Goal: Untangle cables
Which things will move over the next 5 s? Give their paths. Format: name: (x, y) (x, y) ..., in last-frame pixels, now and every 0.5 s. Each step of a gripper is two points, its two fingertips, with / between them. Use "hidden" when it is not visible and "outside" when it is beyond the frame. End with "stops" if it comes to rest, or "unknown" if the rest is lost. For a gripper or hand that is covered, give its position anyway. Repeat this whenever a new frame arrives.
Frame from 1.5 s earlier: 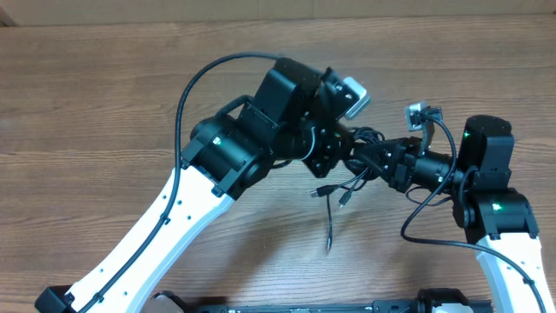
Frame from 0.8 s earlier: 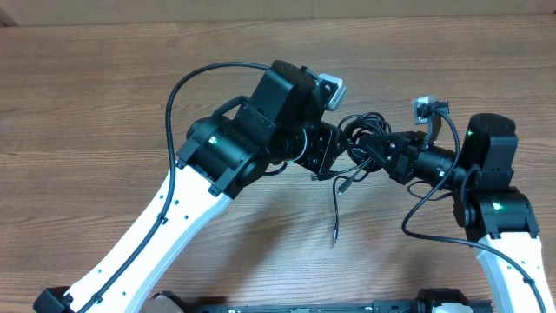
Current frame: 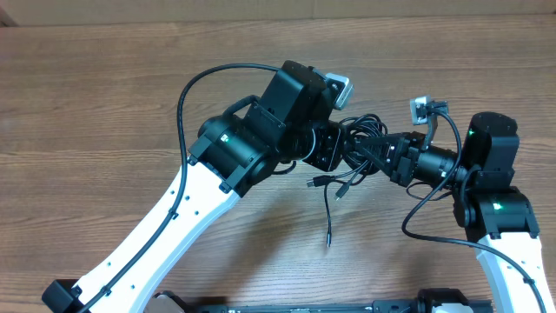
robot's left gripper: (336, 137)/(352, 143) (344, 137)/(348, 139) (353, 136)/(353, 136) (347, 152)/(347, 152) (351, 137)/(351, 137) (350, 136)/(350, 136) (350, 137)/(350, 137) (342, 125)/(342, 125) (325, 132)/(333, 139) (329, 141)/(337, 148) (334, 134)/(343, 142)

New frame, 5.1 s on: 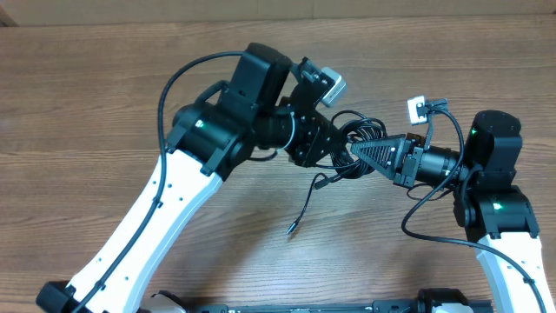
tangled black cable bundle: (354, 150) (355, 151) (356, 151) (360, 150) (366, 146) (363, 144) (358, 147) (356, 149) (355, 149) (355, 149) (358, 153)
robot's left gripper: (336, 133)/(345, 140) (346, 135)/(346, 135) (347, 139)/(348, 139) (350, 141)/(350, 142) (342, 139)/(345, 141) (344, 146)/(348, 150) (339, 143)/(342, 146) (332, 136)/(343, 143) (338, 135)/(347, 140) (345, 138)/(345, 138) (353, 141)/(353, 141)
robot's right gripper: (354, 147)/(354, 147) (354, 148)/(354, 147) (357, 145)/(357, 144) (363, 142)/(363, 141) (370, 140)/(370, 139) (364, 140)/(364, 140) (358, 143)/(358, 143) stops

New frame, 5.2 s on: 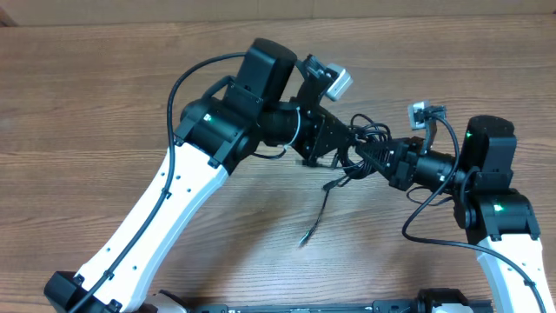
tangled black cable bundle: (359, 155) (361, 153) (362, 151) (364, 147) (360, 151) (353, 159) (349, 164) (350, 165) (351, 165) (347, 161) (335, 158)
robot's left gripper: (353, 137)/(353, 138) (321, 140)/(335, 147) (311, 137)/(328, 146) (332, 152)/(346, 169) (327, 147)/(341, 164) (333, 145)/(348, 163) (326, 144)/(342, 163) (323, 140)/(343, 163) (336, 148)/(344, 158) (342, 149)/(343, 151) (328, 148)/(329, 149)
robot's right gripper: (360, 148)/(360, 148) (362, 148)/(362, 148) (363, 147)/(363, 147) (368, 141)/(368, 141) (358, 146)/(358, 146) (352, 157)/(352, 157) (351, 161)/(351, 161) (351, 162)/(351, 161) (352, 162)/(352, 162) (352, 172)/(351, 165) (354, 182)/(350, 156)

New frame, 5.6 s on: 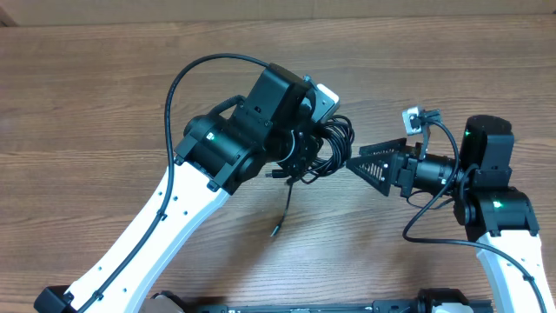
tangled black cable bundle: (321, 154) (320, 160) (324, 166) (328, 174) (331, 180) (341, 186) (327, 177) (327, 175) (334, 178) (333, 174) (332, 171)
robot's left gripper: (310, 141)/(311, 141) (312, 149)/(313, 150) (314, 151)/(315, 152) (321, 163)/(322, 164) (328, 168)/(328, 169) (341, 181)/(341, 182) (330, 169)/(330, 169) (319, 160)/(319, 160) (335, 173)/(335, 173) (337, 172)/(338, 172) (325, 157)/(326, 157)
robot's right gripper: (349, 163)/(360, 151) (351, 157)/(366, 147) (351, 156)/(366, 146) (353, 153)/(369, 144) (355, 150)/(369, 143) (360, 146)/(374, 141) (361, 150)/(375, 146) (359, 152)/(373, 147) stops

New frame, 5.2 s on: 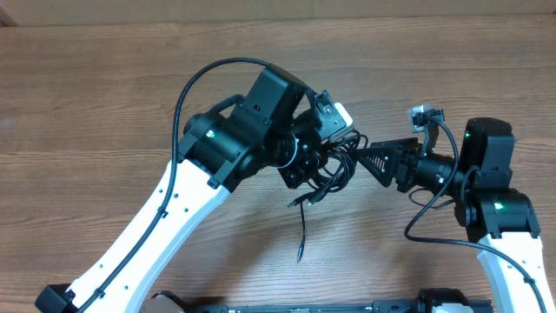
tangled black cable bundle: (331, 170) (332, 175) (335, 179) (338, 181) (341, 179) (343, 180) (346, 181) (346, 175) (335, 178) (329, 178) (332, 171)
robot's left gripper: (324, 156)/(325, 156) (326, 158)/(326, 158) (339, 168)/(339, 168) (344, 170)/(344, 170) (348, 170)/(348, 170) (357, 180)/(357, 180) (358, 182)/(358, 182) (336, 182)/(336, 182) (325, 181)/(325, 181) (319, 174)/(319, 174) (326, 157)/(326, 157)
robot's right gripper: (356, 154)/(369, 147) (355, 151)/(370, 143) (354, 150)/(369, 140) (353, 153)/(366, 143) (353, 152)/(364, 139) (356, 146)/(365, 138) (357, 146)/(366, 139) (380, 139)/(398, 140) (401, 136)/(422, 140) (385, 143)/(404, 147) (361, 157)/(377, 153)

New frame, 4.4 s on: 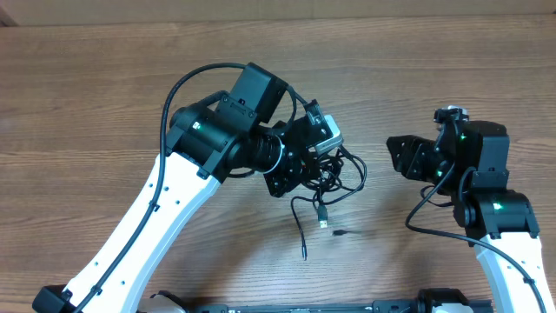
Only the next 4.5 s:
tangled black cable bundle: (328, 179) (332, 175) (331, 157) (331, 140) (343, 166) (340, 162) (321, 163) (324, 170) (341, 171) (350, 171)
robot's left gripper: (319, 174)/(319, 175) (325, 163)/(325, 163) (318, 139)/(319, 139) (322, 129)/(322, 130) (336, 155)/(336, 156) (332, 153)/(332, 153) (313, 151)/(313, 151) (320, 158)/(321, 158) (330, 160)/(331, 161) (331, 160)/(331, 160)
robot's right gripper: (390, 142)/(411, 146) (363, 154)/(379, 152) (359, 159)/(373, 154) (358, 162)/(372, 158) (388, 150)/(406, 155) (378, 151)/(394, 154) (360, 150)/(377, 149) (354, 150)/(369, 144) (377, 153)/(380, 153) (387, 162)/(389, 163)

